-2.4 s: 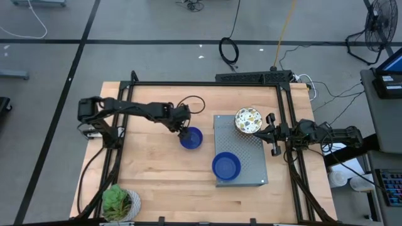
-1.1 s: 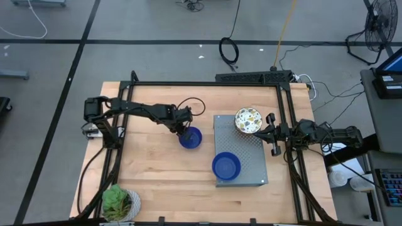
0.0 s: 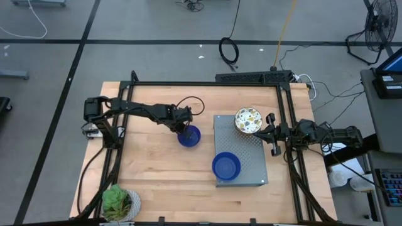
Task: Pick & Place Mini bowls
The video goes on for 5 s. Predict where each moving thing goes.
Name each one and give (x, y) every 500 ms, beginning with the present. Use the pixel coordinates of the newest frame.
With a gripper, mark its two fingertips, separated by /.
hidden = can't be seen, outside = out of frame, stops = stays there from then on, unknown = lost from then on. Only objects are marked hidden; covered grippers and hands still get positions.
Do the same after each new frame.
small blue bowl: (189, 136) (196, 138) (207, 146) (219, 155) (225, 161) stops
robot's left gripper: (182, 129)/(183, 130) (190, 124)/(190, 124) (205, 112)/(205, 112) (221, 143)/(221, 143) (222, 151)/(222, 151) (222, 149)/(223, 153) (214, 130)/(215, 138) (166, 94)/(161, 104) (110, 106)/(104, 119) (125, 115)/(121, 127) (148, 126)/(146, 136)

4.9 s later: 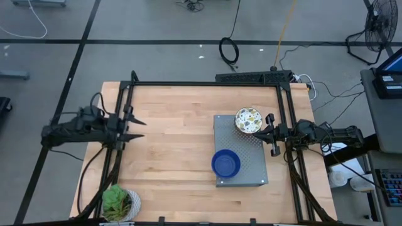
robot's left gripper: (147, 125)/(145, 136) (155, 125)/(154, 135) (159, 123)/(160, 132) stops

